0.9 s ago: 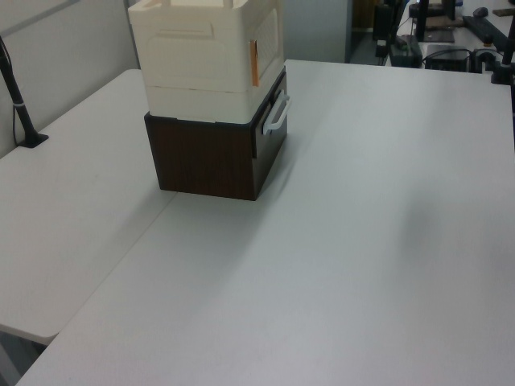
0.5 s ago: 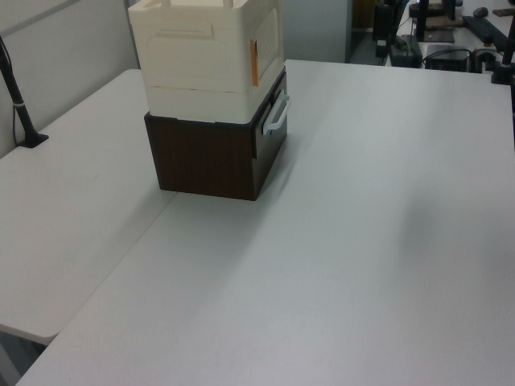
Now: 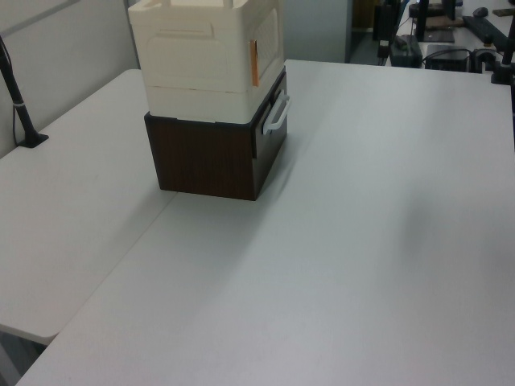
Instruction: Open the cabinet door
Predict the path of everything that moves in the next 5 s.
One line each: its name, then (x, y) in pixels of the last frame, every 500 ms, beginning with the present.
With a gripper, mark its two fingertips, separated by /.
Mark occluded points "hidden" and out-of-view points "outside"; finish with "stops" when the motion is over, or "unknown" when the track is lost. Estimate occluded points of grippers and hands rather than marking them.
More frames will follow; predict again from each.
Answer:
cream cabinet door with orange handle: (265, 43) (265, 43) (265, 43) (265, 43) (265, 43) (265, 43) (265, 43) (266, 44) (272, 44) (286, 44) (308, 37)
gripper: (388, 42)/(383, 55) (369, 28)/(368, 42) (321, 23)/(319, 28) (290, 26)/(286, 32) (264, 36)/(260, 42) (254, 40)/(249, 46) (253, 42)/(251, 43) (260, 44)/(259, 45) (273, 44)/(272, 46) (301, 46)/(300, 47) (340, 44)/(337, 49)

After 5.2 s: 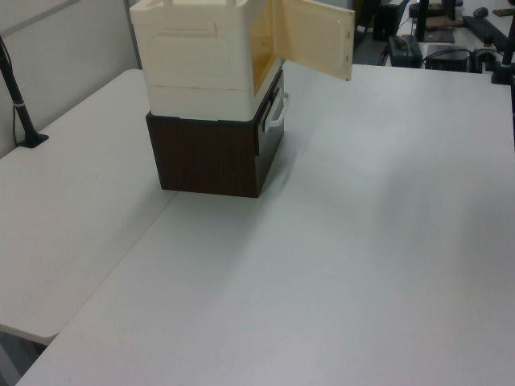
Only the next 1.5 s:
cream cabinet door with orange handle: (316, 35) (327, 29) (330, 25) (331, 24)
gripper: (358, 35)/(355, 41) (395, 7)/(390, 15) outside/(399, 2) (395, 20)/(390, 30)

